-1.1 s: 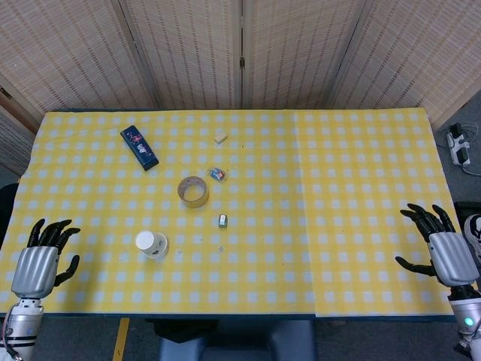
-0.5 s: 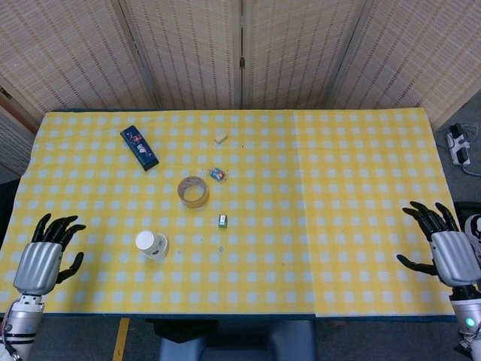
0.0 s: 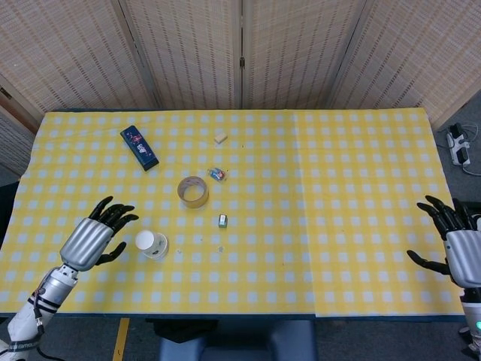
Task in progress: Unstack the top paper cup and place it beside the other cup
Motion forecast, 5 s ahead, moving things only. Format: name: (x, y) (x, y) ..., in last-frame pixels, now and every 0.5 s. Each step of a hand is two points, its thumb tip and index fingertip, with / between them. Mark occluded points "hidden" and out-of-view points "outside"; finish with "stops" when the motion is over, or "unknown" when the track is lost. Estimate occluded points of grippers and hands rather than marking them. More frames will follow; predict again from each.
white paper cup: (153, 244) (153, 244) (153, 244) (153, 244) (153, 244) (153, 244) (153, 244) (151, 239) (143, 226) (130, 221) (124, 237)
left hand: (125, 243)/(138, 217) (140, 249)/(158, 218) (143, 255)/(162, 224) (141, 251)/(159, 228) (142, 250)/(157, 230) (142, 250)/(156, 232) (143, 250)/(155, 233) (140, 247)/(153, 229) (132, 235)/(145, 216) (120, 230)/(132, 210) (116, 245)/(128, 226)

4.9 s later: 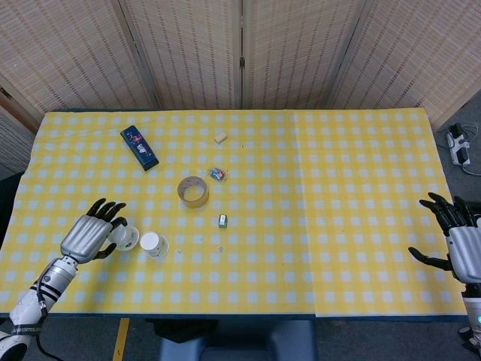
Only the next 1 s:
white paper cup: (123, 236) (129, 243) (131, 245)
robot's left hand: (122, 224) (130, 232) (129, 233)

